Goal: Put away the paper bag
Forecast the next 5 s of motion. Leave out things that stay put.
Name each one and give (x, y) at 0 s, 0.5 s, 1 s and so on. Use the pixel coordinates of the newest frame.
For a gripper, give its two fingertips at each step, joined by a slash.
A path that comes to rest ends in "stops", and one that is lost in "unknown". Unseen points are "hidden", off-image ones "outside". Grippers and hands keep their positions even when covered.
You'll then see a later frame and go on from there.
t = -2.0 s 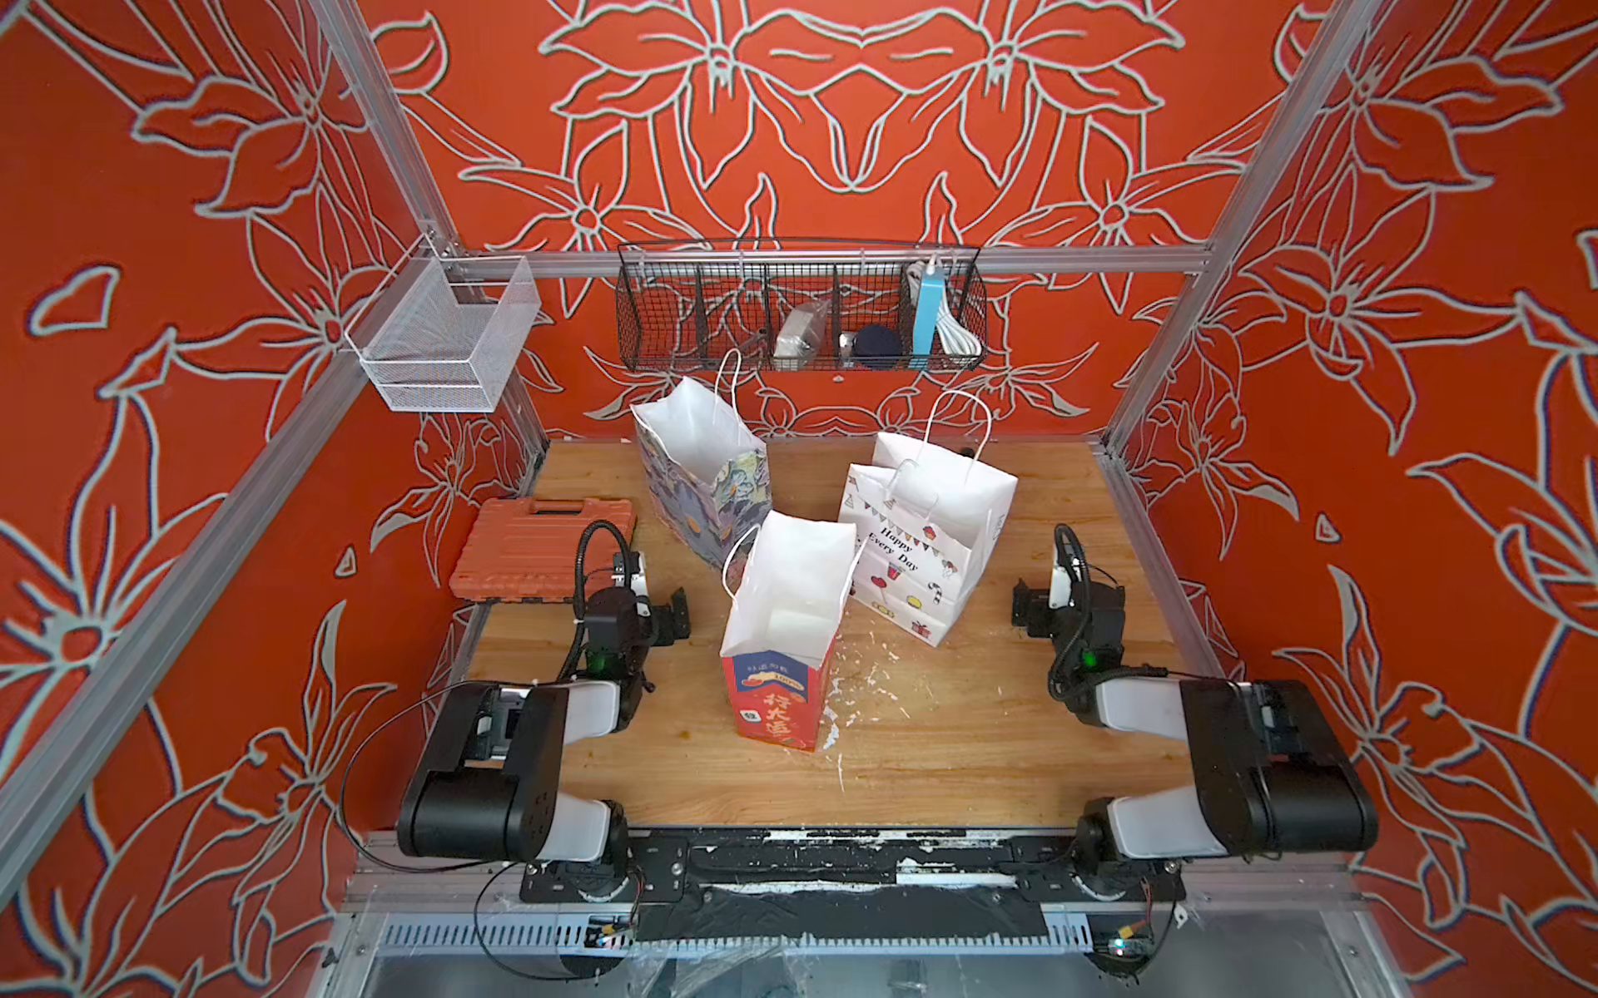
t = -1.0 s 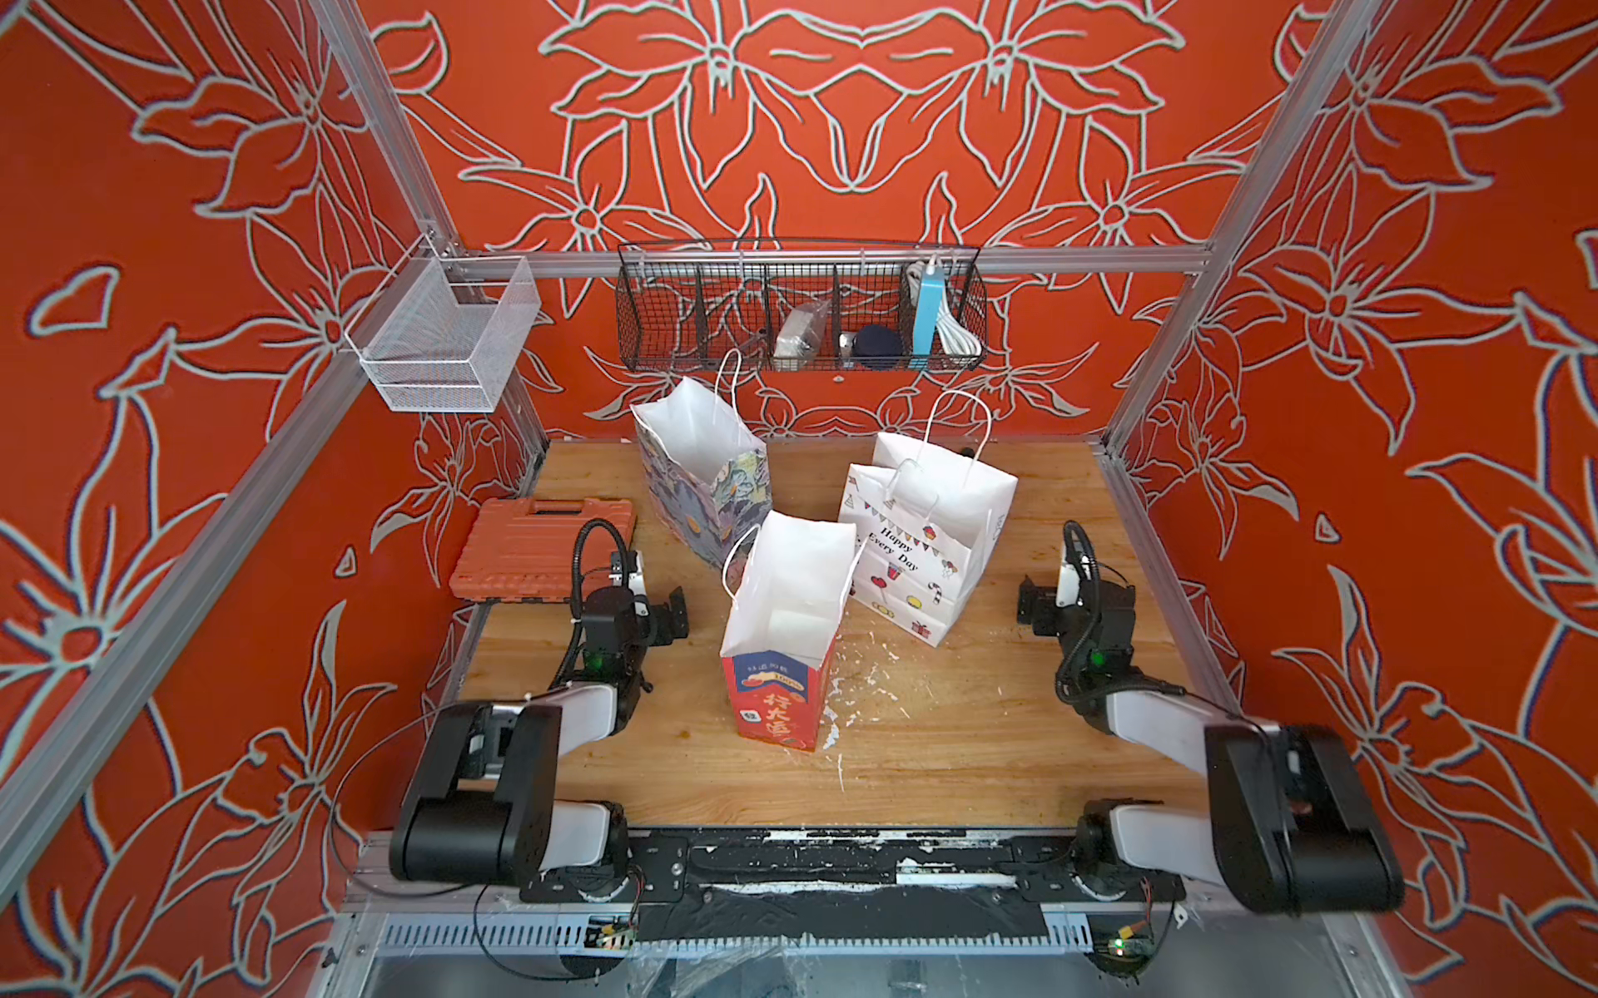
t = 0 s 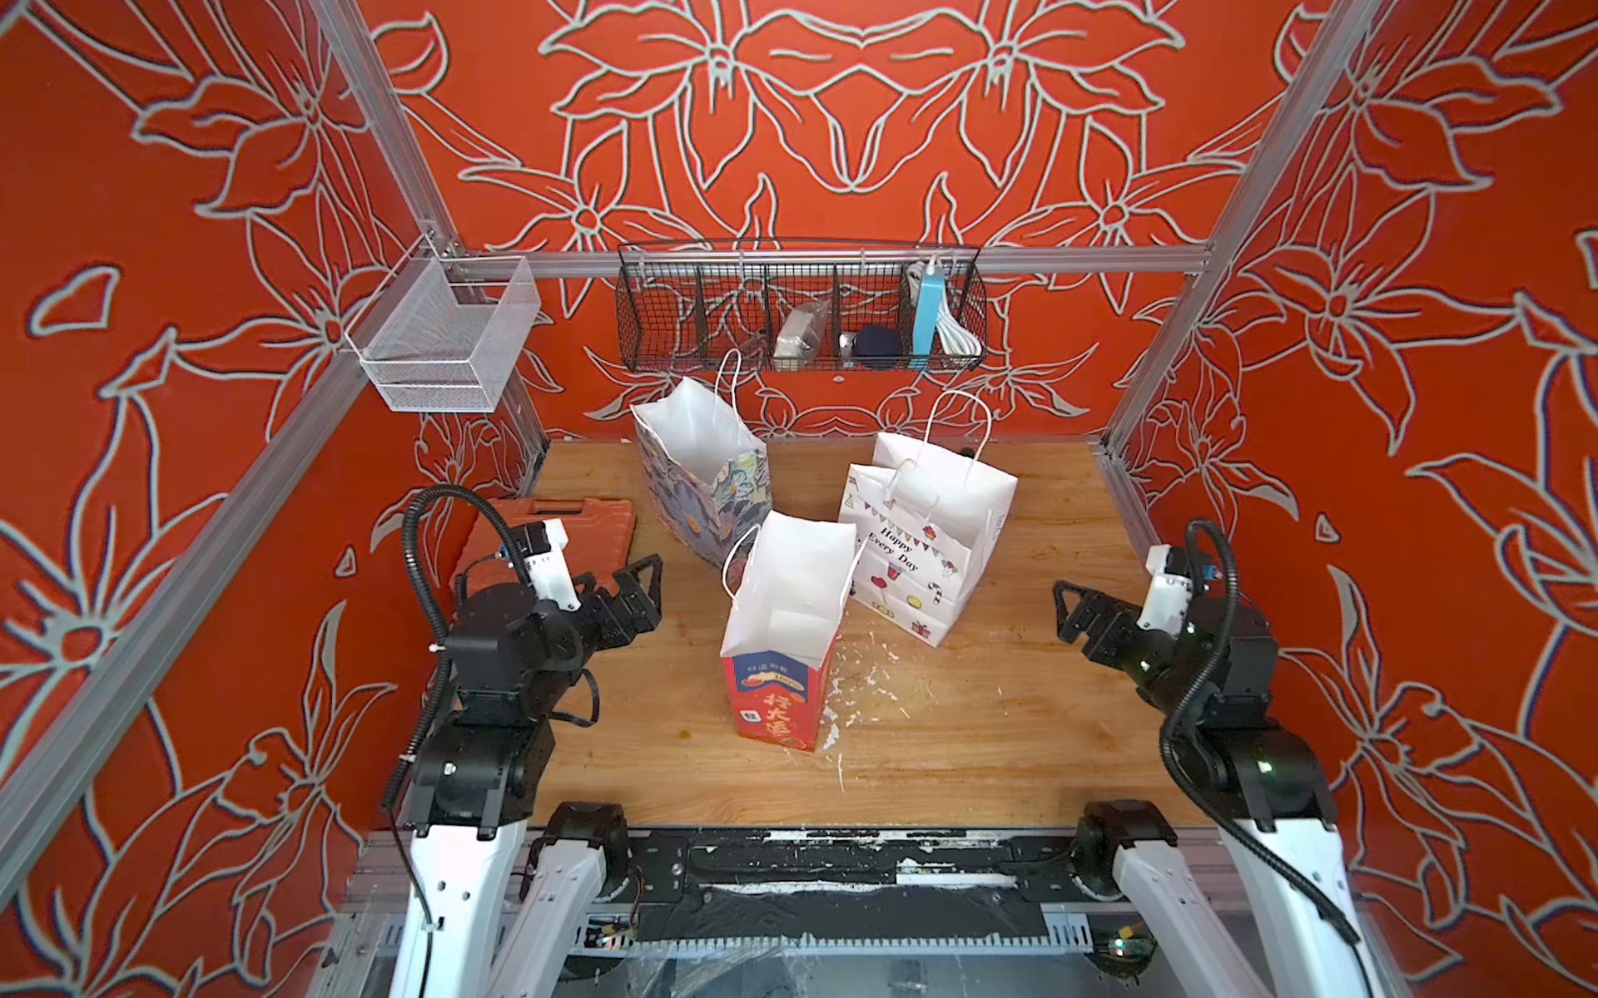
red paper bag: (787, 631) (787, 631) (787, 631) (787, 631) (787, 631) (780, 631) (777, 634) (805, 648) (827, 664) stops
robot's left gripper: (599, 575)/(660, 559) (672, 563)/(729, 560) (683, 603)/(753, 610) (693, 590)/(763, 596) (703, 592)/(762, 594) (717, 593)/(754, 594) (737, 595)/(739, 596) (758, 619)/(759, 620) (774, 636)/(775, 637) (797, 633)/(798, 634) (796, 608)/(812, 632)
robot's right gripper: (1056, 587)/(1116, 608) (1028, 604)/(1075, 622) (979, 634)/(1022, 631) (945, 676)/(992, 664) (956, 673)/(1005, 661) (957, 681)/(1007, 667) (958, 683)/(1009, 668) (975, 679)/(1014, 643) (957, 709)/(979, 640) (922, 709)/(932, 644) (910, 708)/(922, 654)

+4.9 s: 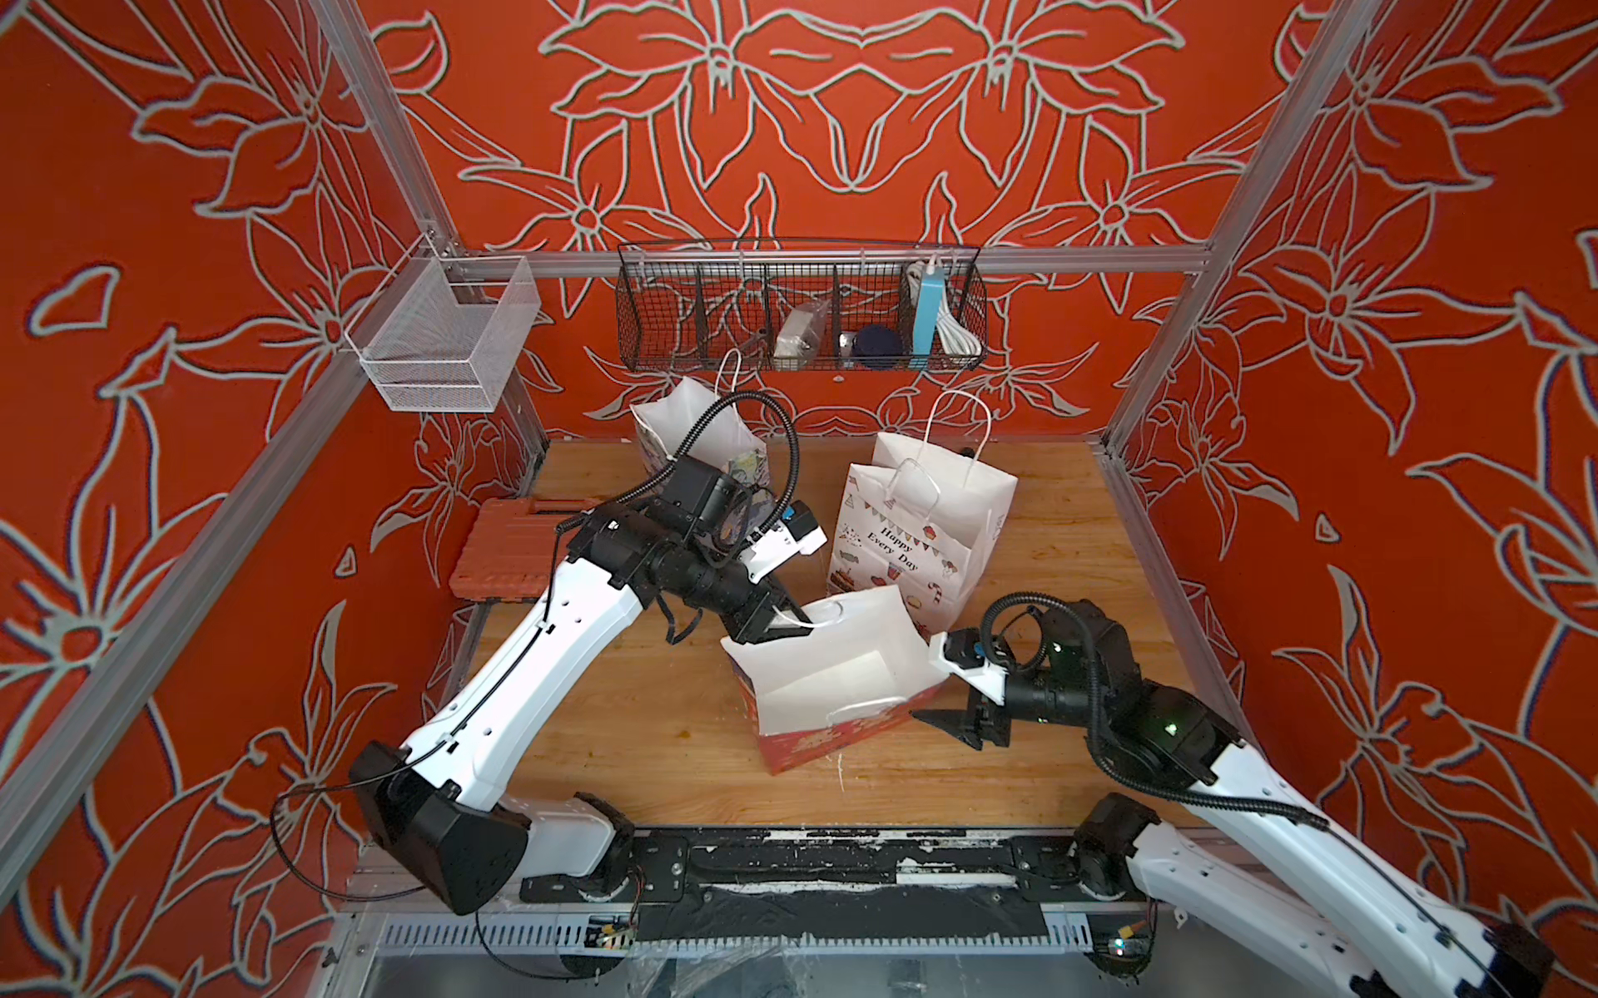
red paper bag: (831, 674) (809, 674) (798, 663) (787, 652) (776, 641) (776, 641) (776, 641) (787, 651) (817, 693) stops
robot's left gripper: (800, 615)/(810, 630) (766, 593)/(799, 639) (747, 621)/(779, 666) (722, 599)/(766, 651) (688, 574)/(742, 633) (761, 586)/(816, 649) (816, 593)/(836, 619) (826, 653)/(826, 655) (830, 644)/(835, 667) (711, 602)/(765, 670) (671, 724)/(734, 744)
robot's right gripper: (912, 712)/(922, 655) (907, 696)/(923, 644) (896, 693)/(910, 640) (886, 676)/(902, 621) (892, 666)/(908, 608) (917, 672)/(940, 618) (925, 672)/(951, 624) (934, 713)/(951, 648) (919, 729)/(933, 668) (925, 733)/(939, 677) (920, 789)/(931, 736)

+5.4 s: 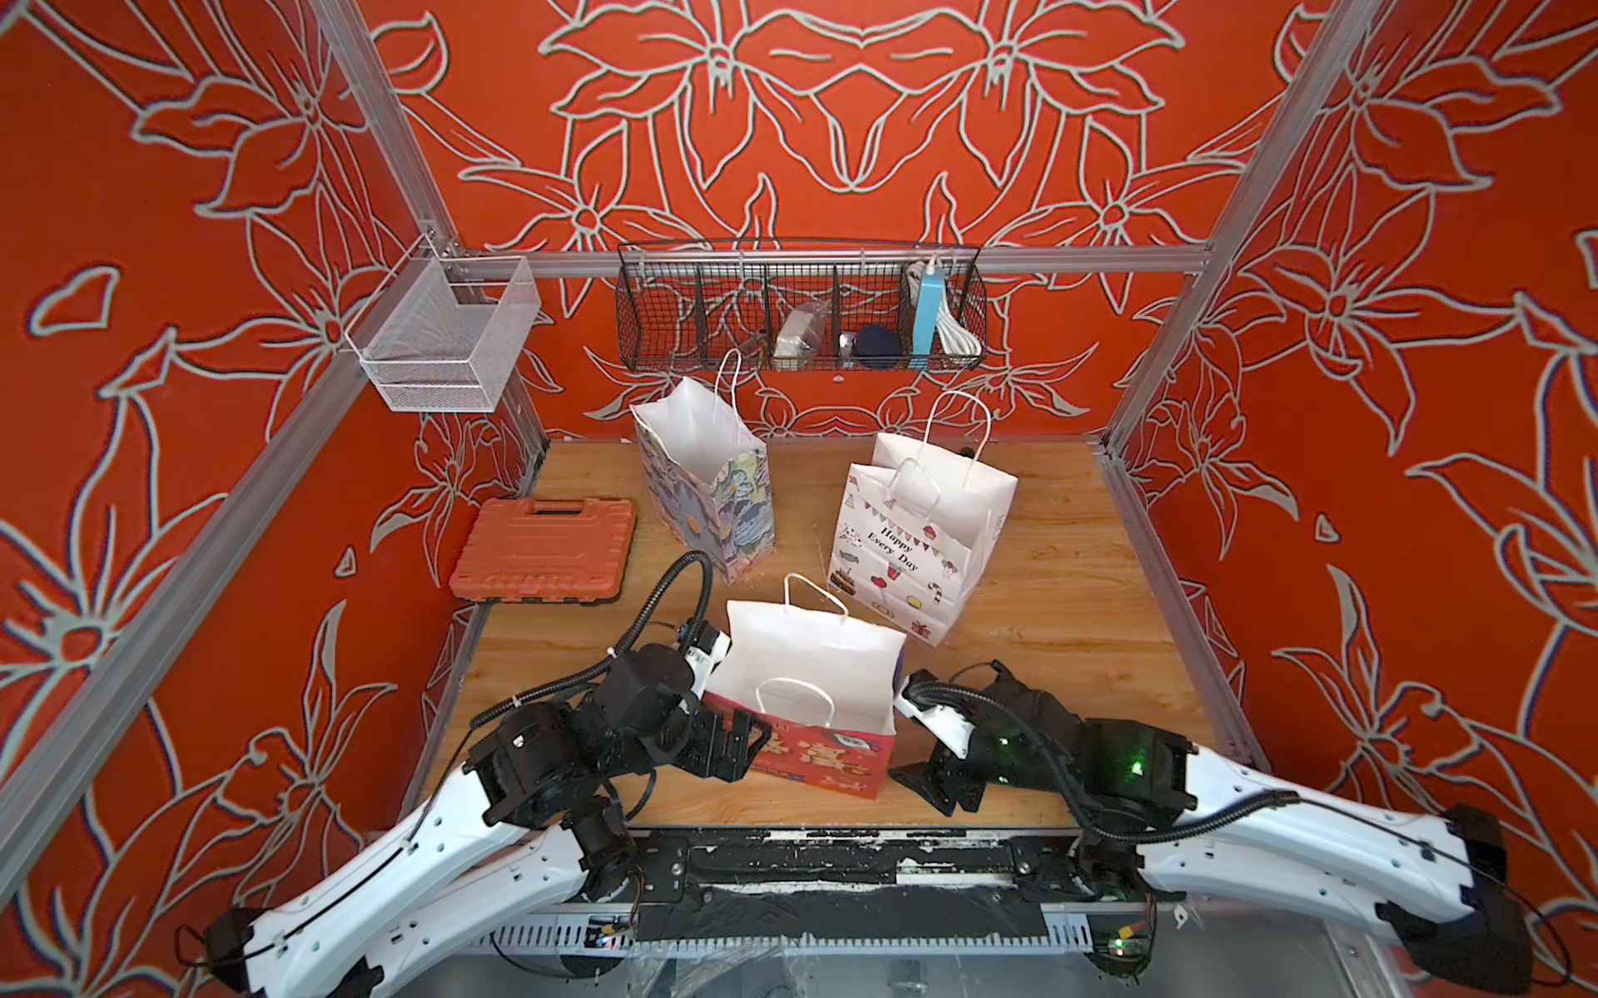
red paper bag: (804, 696) (802, 698) (813, 692) (820, 690) (822, 691) (822, 691) (820, 692) (820, 696) (823, 701) (831, 696) (847, 700)
robot's right gripper: (890, 772)/(912, 721) (876, 774)/(897, 718) (896, 784)/(910, 724) (862, 778)/(875, 718) (923, 750)/(946, 681) (901, 740)/(930, 666) (891, 725)/(916, 649) (877, 740)/(885, 680) (871, 707)/(880, 674) (881, 686)/(882, 684) (921, 670)/(921, 668)

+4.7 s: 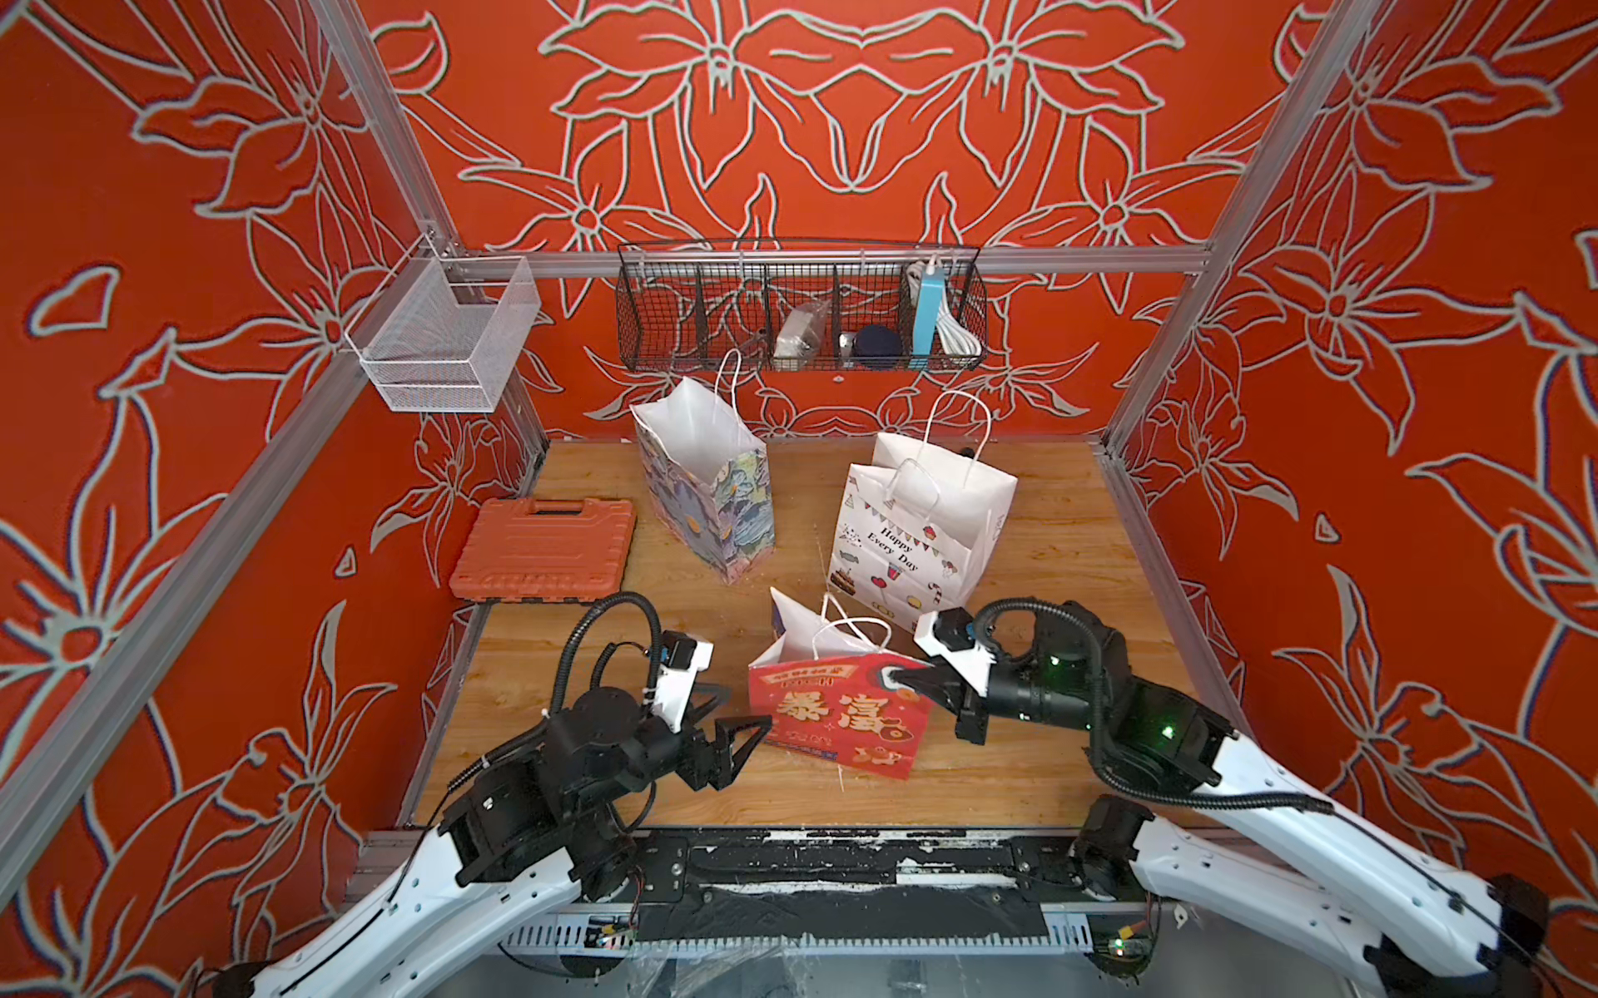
red paper bag: (836, 691) (854, 706) (847, 740) (848, 746) (858, 747) (851, 752) (852, 733) (856, 707) (860, 684) stops
robot's left gripper: (730, 691)/(770, 722) (753, 728)/(769, 776) (781, 744)/(785, 779) (793, 698)/(796, 715) (734, 658)/(760, 741) (780, 685)/(802, 760) (799, 699)/(800, 701) (794, 626)/(794, 627) (803, 631)/(803, 633) (805, 617)/(807, 635) (802, 631)/(802, 632)
robot's right gripper: (894, 674)/(895, 672) (931, 685)/(931, 683) (923, 693)/(923, 691) (911, 702)/(910, 700) (925, 713)/(925, 711) (920, 714)/(919, 712) (914, 704)/(914, 702) (915, 663)/(917, 616) (929, 638)/(930, 600) (935, 624)/(935, 622) (934, 629)/(931, 614)

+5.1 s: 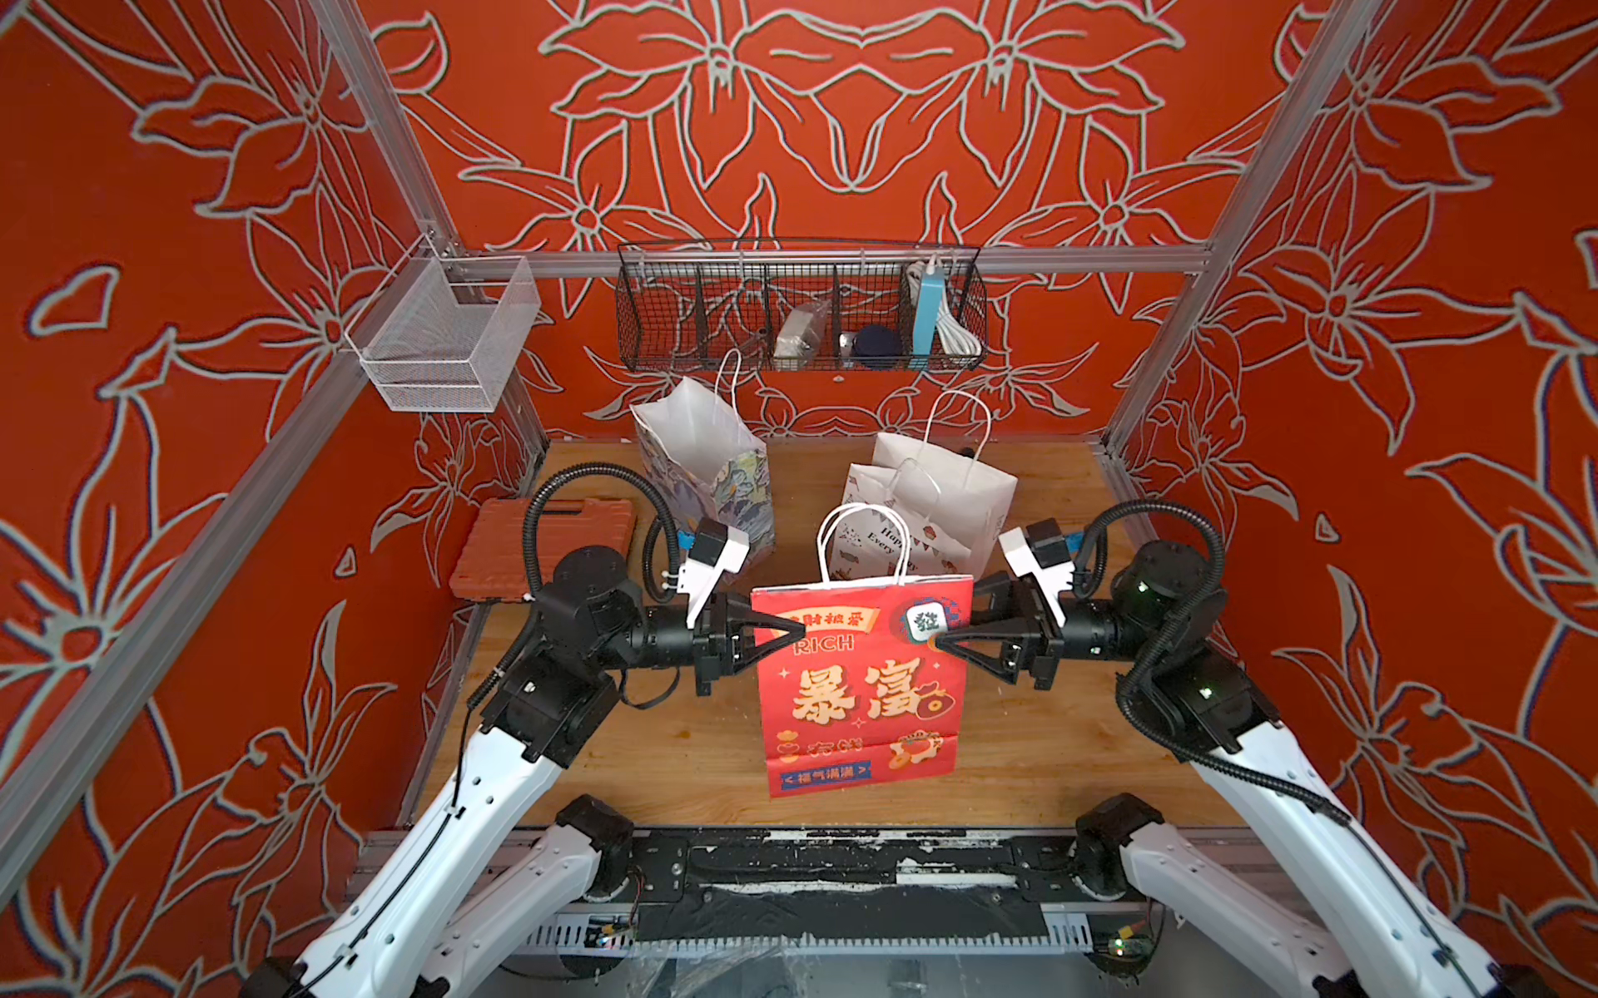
red paper bag: (864, 684) (869, 671) (865, 672) (861, 664) (862, 661) (864, 643) (862, 654) (865, 664) (870, 679) stops
robot's left gripper: (802, 629)/(802, 631) (803, 612)/(803, 613) (801, 603)/(802, 604) (796, 595)/(796, 596) (794, 586)/(794, 587) (793, 577)/(793, 578) (795, 596)/(795, 597) (805, 611)/(805, 613) (813, 630)/(813, 632) (811, 616)/(815, 653) (813, 612)/(814, 628)
robot's right gripper: (938, 642)/(932, 609) (937, 645)/(936, 642) (934, 661)/(933, 655) (944, 691)/(935, 657) (949, 703)/(938, 659) (940, 678)/(939, 677) (951, 682)/(940, 634) (949, 658)/(945, 637) (949, 638)/(945, 613) (952, 626)/(952, 624) (951, 633)/(951, 631)

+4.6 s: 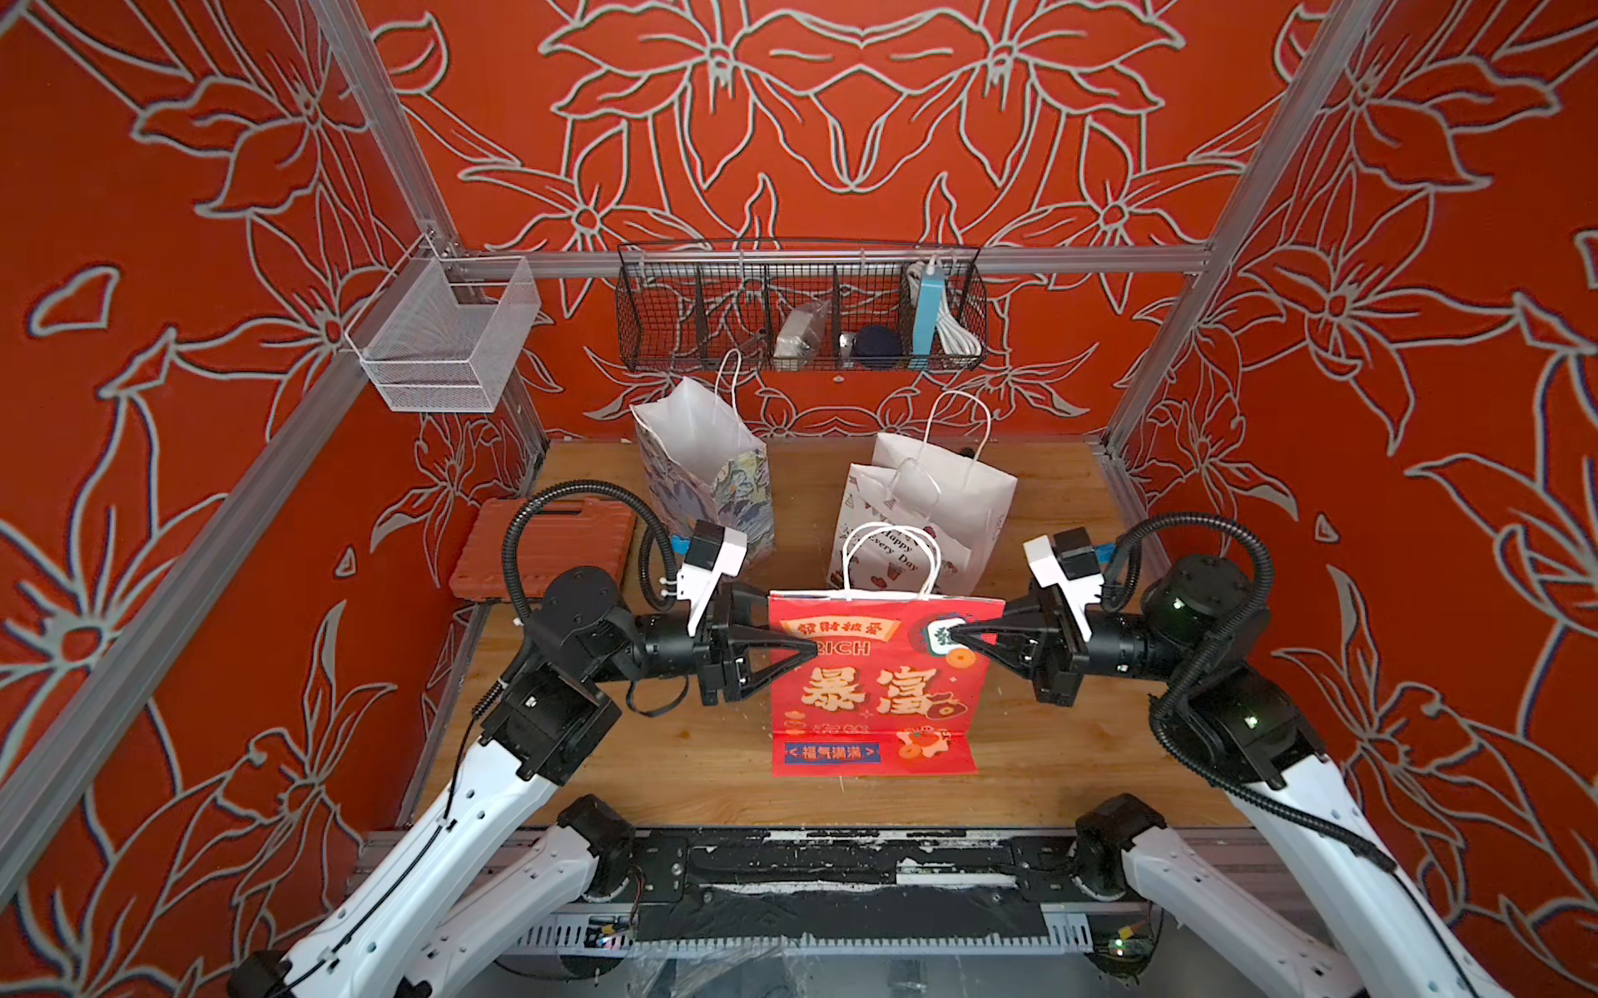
red paper bag: (879, 681) (881, 677) (881, 679) (881, 684) (886, 676) (878, 659) (869, 641) (841, 579) (869, 599) (882, 581) (896, 562)
robot's left gripper: (811, 617)/(815, 647) (811, 606)/(816, 648) (806, 664)/(808, 677) (801, 696)/(802, 698) (799, 710)/(800, 712) (806, 669)/(809, 704) (808, 639)/(809, 640) (786, 595)/(786, 596) (813, 623)/(813, 625) (811, 603)/(816, 625) (756, 628)/(782, 683)
robot's right gripper: (951, 629)/(951, 628) (953, 633)/(953, 632) (955, 626)/(955, 624) (958, 619)/(958, 617) (965, 614)/(965, 613) (959, 611)/(958, 609) (975, 666)/(979, 606) (976, 740)/(990, 663) (956, 690)/(952, 622) (956, 652)/(955, 650) (970, 617)/(970, 615)

